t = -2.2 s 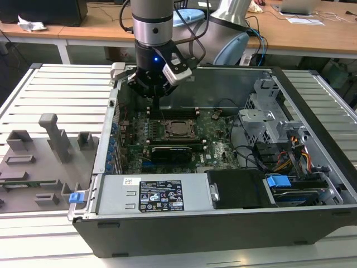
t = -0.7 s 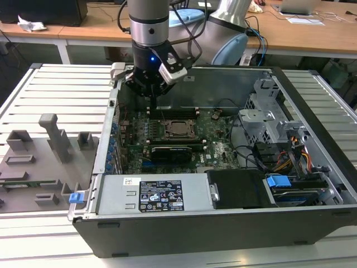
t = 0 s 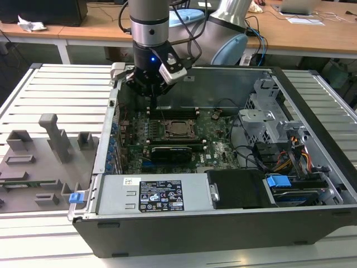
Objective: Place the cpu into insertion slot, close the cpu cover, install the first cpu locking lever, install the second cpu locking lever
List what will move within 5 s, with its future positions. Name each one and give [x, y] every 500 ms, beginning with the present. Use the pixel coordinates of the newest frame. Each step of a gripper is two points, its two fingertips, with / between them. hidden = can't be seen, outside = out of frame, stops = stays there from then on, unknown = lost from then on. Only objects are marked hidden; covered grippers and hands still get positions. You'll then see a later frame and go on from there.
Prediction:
first metal cpu locking lever: [162, 114] [163, 114] [165, 114] [171, 114] [176, 115] stops
gripper: [154, 107]/[154, 107] [156, 107]/[156, 107] [159, 107]/[159, 107] [163, 107]/[163, 107] [170, 108]/[169, 108] stops

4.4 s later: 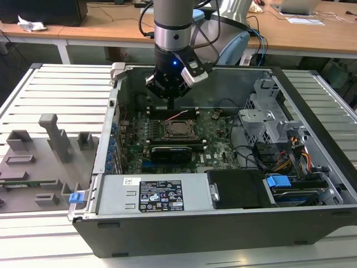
gripper: [171, 109]/[171, 109] [171, 109]/[171, 109] [172, 110]/[172, 110] [172, 111]/[172, 111] [172, 111]/[172, 111] [172, 112]/[172, 112] [174, 113]/[174, 113] [175, 114]/[174, 114] [176, 114]/[175, 114] stops

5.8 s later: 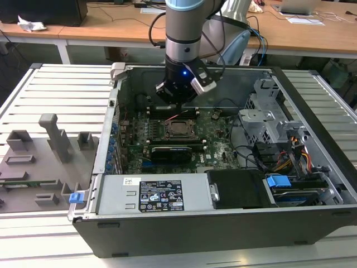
gripper: [179, 113]/[178, 113] [180, 113]/[179, 113] [181, 113]/[181, 113] [182, 113]/[181, 113] [183, 115]/[182, 115] [183, 116]/[183, 116] [183, 117]/[183, 117] stops

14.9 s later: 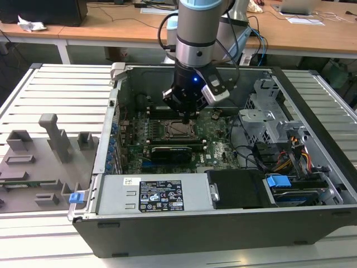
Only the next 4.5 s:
gripper: [186, 123]/[186, 123] [186, 125]/[186, 125] [187, 126]/[186, 126] [187, 128]/[186, 128] [187, 131]/[187, 131] [187, 132]/[187, 132] stops

